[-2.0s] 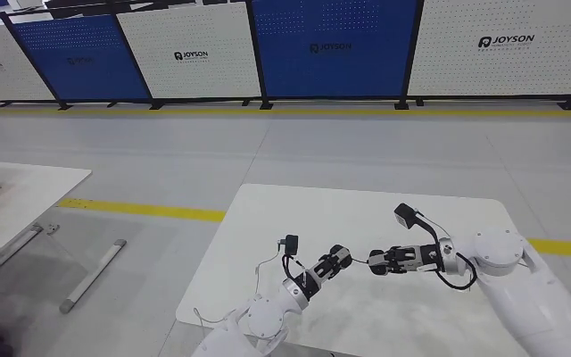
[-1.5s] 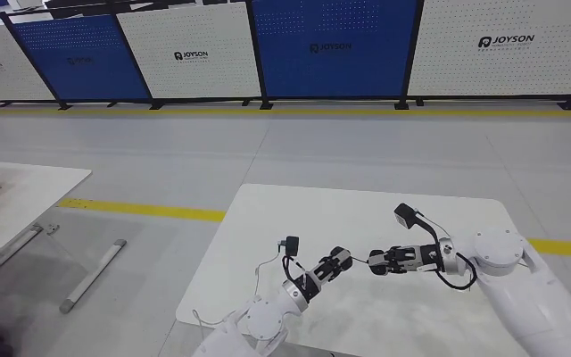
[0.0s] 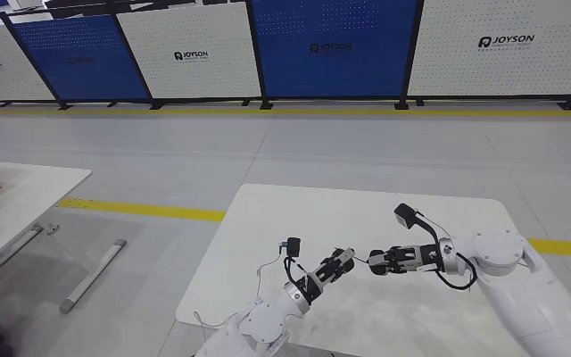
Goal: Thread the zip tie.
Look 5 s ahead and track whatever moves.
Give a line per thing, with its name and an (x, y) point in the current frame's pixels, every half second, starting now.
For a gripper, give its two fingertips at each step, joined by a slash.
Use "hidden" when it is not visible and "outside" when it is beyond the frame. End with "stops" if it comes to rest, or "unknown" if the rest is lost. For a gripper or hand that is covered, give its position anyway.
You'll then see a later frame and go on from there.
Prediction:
robot's left gripper: (349, 254)/(354, 248) (351, 251)/(351, 251) (344, 244)/(344, 244) (345, 247)/(345, 246) (348, 250)/(348, 250) (349, 249)/(349, 249) (349, 252)/(349, 252) (342, 251)/(348, 247) (326, 248)/(347, 251) (320, 243)/(346, 250) (311, 229)/(348, 273)
robot's right gripper: (366, 262)/(366, 262) (366, 262)/(366, 263) (378, 248)/(387, 268) (376, 250)/(387, 270) (374, 253)/(387, 271) (366, 252)/(376, 268) (363, 260)/(363, 260) (366, 260)/(367, 260) (376, 257)/(376, 257) stops

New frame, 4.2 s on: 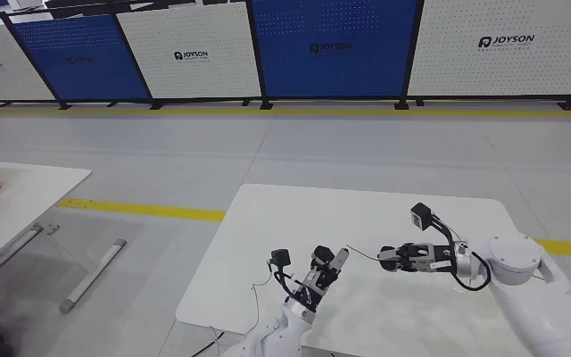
black zip tie: (366, 256) (366, 256) (366, 256) (366, 256) (366, 256) (366, 256) (365, 250) (359, 244) (352, 235) (344, 228) (348, 224)
robot's left gripper: (326, 248)/(347, 251) (319, 236)/(352, 261) (311, 229)/(348, 273) (304, 218)/(341, 257) (324, 220)/(353, 267) (329, 210)/(339, 254) (328, 207)/(339, 252) (332, 205)/(343, 250) (330, 200)/(341, 244) (330, 197)/(341, 241) (325, 194)/(335, 237)
robot's right gripper: (376, 257)/(376, 257) (376, 257)/(376, 257) (376, 257)/(376, 257) (376, 257)/(376, 257) (376, 257)/(376, 257) (376, 257)/(376, 257) (375, 253)/(375, 253) (364, 240)/(364, 240) (362, 235)/(362, 236) (353, 228)/(353, 228) (356, 224)/(356, 224)

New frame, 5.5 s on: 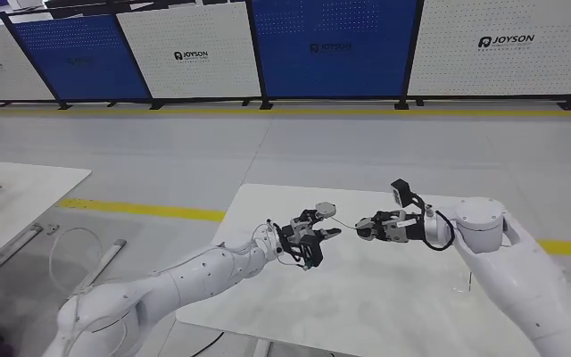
black zip tie: (346, 226) (345, 226) (345, 223) (347, 223) (348, 222) (349, 223) (344, 226) (340, 229) (337, 232) (334, 236) (328, 236)
robot's left gripper: (334, 205)/(341, 233) (339, 214)/(342, 226) (341, 220)/(341, 220) (340, 225)/(340, 226) (353, 225)/(353, 225) (346, 225)/(346, 226) (344, 226)/(344, 226) (340, 231)/(340, 232) (336, 225)/(336, 225) (336, 226)/(336, 227) (325, 249)/(325, 249)
robot's right gripper: (354, 226)/(354, 226) (353, 226)/(353, 226) (352, 225)/(353, 225) (358, 205)/(368, 237) (367, 200)/(375, 240) stops

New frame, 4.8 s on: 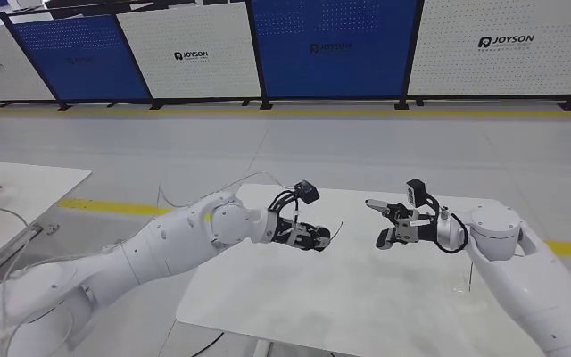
black zip tie: (332, 237) (321, 234) (323, 248) (328, 243) (339, 248) (342, 249) (343, 247) (344, 247) (346, 247) stops
robot's left gripper: (331, 242)/(331, 243) (321, 238)/(321, 238) (323, 252)/(323, 252) (330, 246)/(330, 245) (340, 254)/(341, 254) (343, 253)/(343, 253) stops
robot's right gripper: (367, 200)/(375, 240) (367, 200)/(375, 240) (360, 207)/(372, 242) (357, 219)/(367, 249) (353, 218)/(361, 246) (348, 231)/(351, 239) (351, 234)/(351, 234) (354, 232)/(354, 233) (356, 224)/(359, 241) (353, 227)/(356, 240) (354, 234)/(355, 235)

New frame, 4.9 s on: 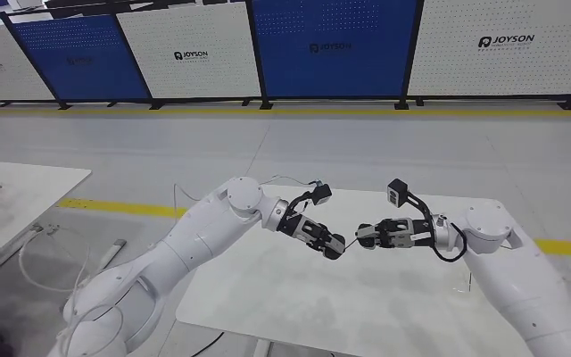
black zip tie: (349, 245) (351, 244) (352, 243) (352, 243) (352, 237) (351, 237) (347, 234) (347, 234) (347, 234) (347, 234) (345, 240)
robot's left gripper: (346, 252)/(346, 252) (343, 245)/(349, 243) (324, 223)/(335, 209) (310, 231)/(325, 215) (317, 238)/(329, 219) (322, 241)/(337, 226) (333, 244)/(350, 230) (333, 239)/(348, 224) (343, 239)/(350, 232) (349, 237)/(349, 237) (349, 244)/(349, 243)

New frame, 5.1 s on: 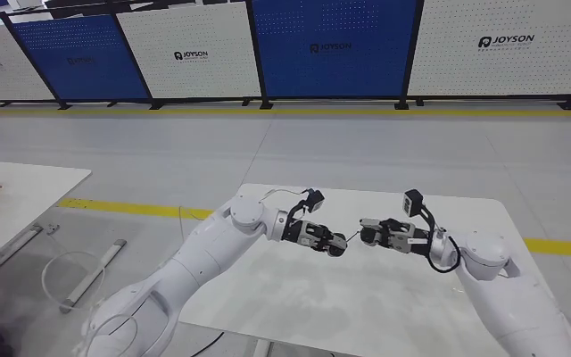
black zip tie: (344, 242) (338, 262) (341, 265) (340, 258) (347, 266) (346, 272) (350, 280) (350, 278) (351, 275) (355, 269) (360, 260)
robot's left gripper: (348, 247)/(348, 247) (342, 266)/(342, 266) (344, 272)/(344, 272) (342, 261)/(342, 261) (347, 273)/(347, 273) (350, 281)/(350, 281) (350, 287)/(350, 287) (349, 285)/(350, 285) (348, 283)/(348, 283) (349, 281)/(349, 280) (336, 231)/(348, 215)
robot's right gripper: (359, 221)/(360, 230) (387, 211)/(380, 244) (387, 211)/(380, 244) (387, 211)/(380, 244) (373, 222)/(369, 252) (367, 241)/(363, 266) (361, 257)/(358, 273) (356, 268)/(356, 272) (360, 269)/(360, 272) (362, 273)/(362, 273) (373, 254)/(373, 254)

